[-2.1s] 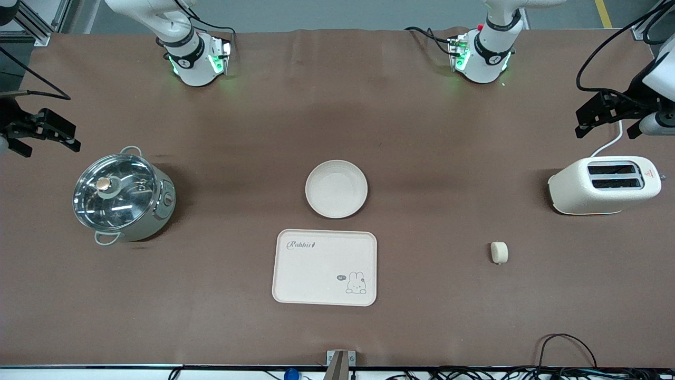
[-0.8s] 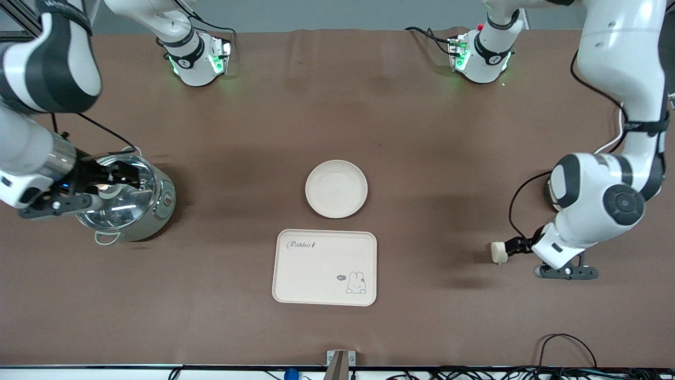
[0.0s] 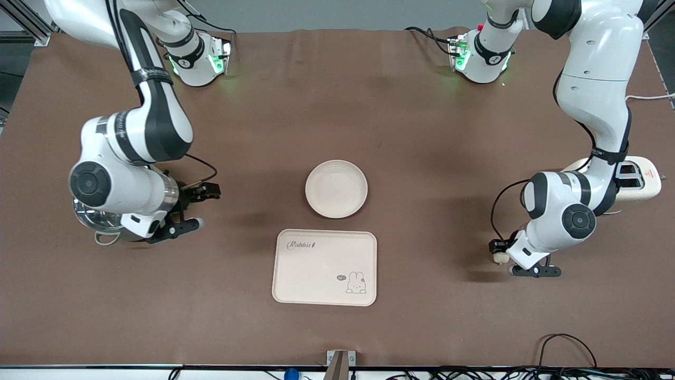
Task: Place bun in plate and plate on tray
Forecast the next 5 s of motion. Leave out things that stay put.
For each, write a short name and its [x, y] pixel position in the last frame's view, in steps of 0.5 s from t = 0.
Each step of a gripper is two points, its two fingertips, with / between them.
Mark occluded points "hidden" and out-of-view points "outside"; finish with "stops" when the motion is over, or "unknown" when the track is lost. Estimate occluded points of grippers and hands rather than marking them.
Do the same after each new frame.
small white bun: [501, 254] [486, 253] hidden hidden hidden hidden [349, 177] stops
robot's left gripper: [492, 251]/[513, 252] [492, 257]/[497, 257] [414, 225]/[419, 225] [340, 183]/[348, 180] [329, 186]/[350, 179] [373, 214]/[404, 207] [466, 223]/[503, 220] [520, 195]/[563, 195] [602, 146]/[655, 149] [583, 147]/[629, 151] [572, 139]/[617, 142]
robot's right gripper: [186, 206]/[216, 196] [200, 210]/[230, 199] [215, 206]/[244, 195] [222, 207]/[250, 197] [238, 209]/[264, 198] [253, 206]/[278, 196] [287, 199]/[306, 191] [299, 197]/[315, 190] [306, 195]/[315, 191] [308, 194]/[311, 193] [308, 195]/[309, 194]

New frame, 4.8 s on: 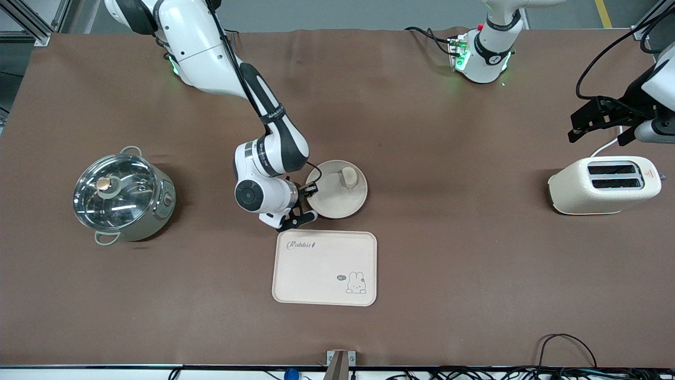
small white bun: [349, 177] [346, 177] [344, 195] [342, 230] [349, 261] stops
round cream plate: [336, 189] [334, 189] [329, 208] [323, 243] [329, 270] [325, 270] [326, 268] stops
robot's right gripper: [308, 195]/[310, 193] [305, 194]/[306, 194] [301, 207]/[302, 206] [292, 240]/[293, 240] [298, 266]/[299, 266] [297, 263]/[298, 263] [291, 256]/[301, 256] [271, 259]/[291, 257] [214, 244]/[247, 239] [117, 196]/[154, 192] [43, 139]/[86, 135]

